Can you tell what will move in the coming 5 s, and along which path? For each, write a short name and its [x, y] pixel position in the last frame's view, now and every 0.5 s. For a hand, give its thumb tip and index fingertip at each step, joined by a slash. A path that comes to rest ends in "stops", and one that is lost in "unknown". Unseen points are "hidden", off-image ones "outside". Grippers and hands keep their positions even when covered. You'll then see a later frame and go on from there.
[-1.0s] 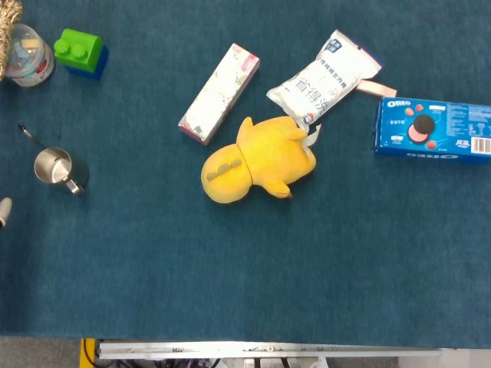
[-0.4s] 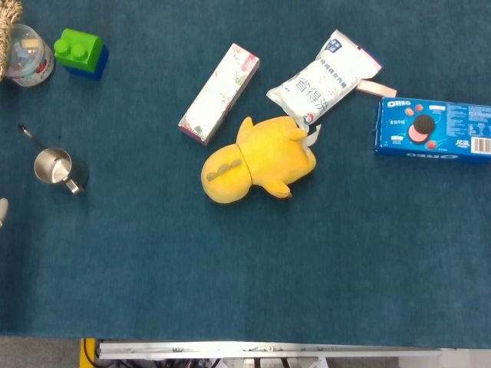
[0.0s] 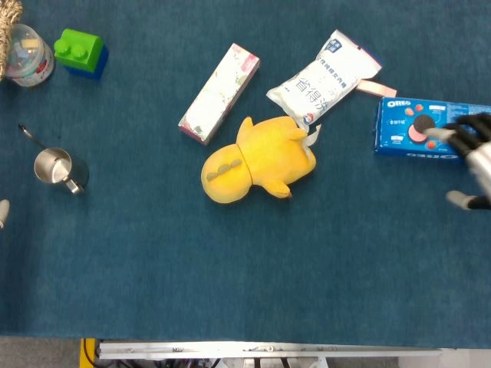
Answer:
right robot hand: [450, 195]/[427, 132] [357, 205]/[301, 163] [279, 231]/[219, 183] [236, 233]/[176, 186] [229, 224]/[172, 180] [233, 219]/[174, 174] [218, 239]/[169, 187] [234, 226]/[187, 173] [228, 227]/[179, 173] [239, 222]/[190, 170] [255, 210]/[207, 149]

